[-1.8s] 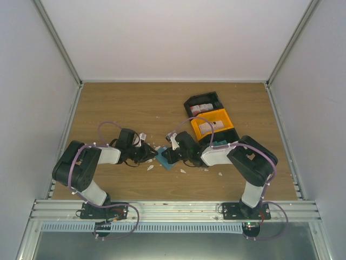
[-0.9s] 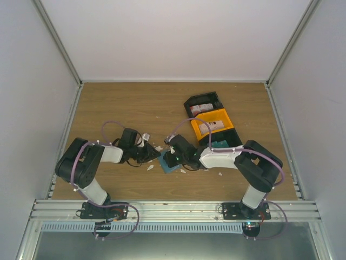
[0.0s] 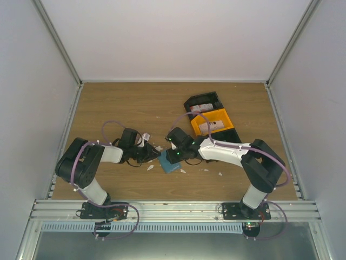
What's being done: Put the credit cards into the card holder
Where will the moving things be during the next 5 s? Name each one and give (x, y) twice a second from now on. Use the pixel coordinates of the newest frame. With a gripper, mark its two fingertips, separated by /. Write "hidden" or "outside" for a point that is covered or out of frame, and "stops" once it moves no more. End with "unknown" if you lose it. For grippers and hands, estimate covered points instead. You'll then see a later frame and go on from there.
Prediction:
robot's right gripper: (167, 158)/(172, 156) (167, 160)/(171, 158) (169, 157)/(169, 157) (169, 157)/(169, 157) (168, 157)/(168, 157) (167, 158)/(167, 158) (166, 158)/(167, 158) (166, 159)/(166, 159) stops

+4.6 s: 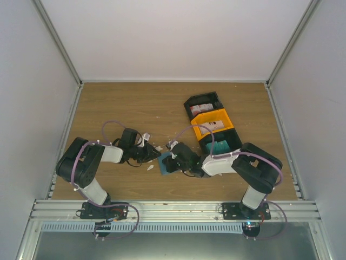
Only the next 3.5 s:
robot's left gripper: (158, 156)/(160, 154) (158, 156)/(161, 154) (156, 157)/(161, 154) (158, 159)/(161, 157) (159, 159)/(162, 157) (159, 158)/(162, 157) (154, 145)/(158, 144) (123, 124)/(141, 124)
robot's right gripper: (164, 163)/(164, 163) (162, 160)/(165, 159) (167, 156)/(169, 155) (169, 160)/(169, 159) (168, 161)/(169, 160) (169, 162)/(170, 162) (170, 155)/(174, 154) (194, 120)/(213, 118)

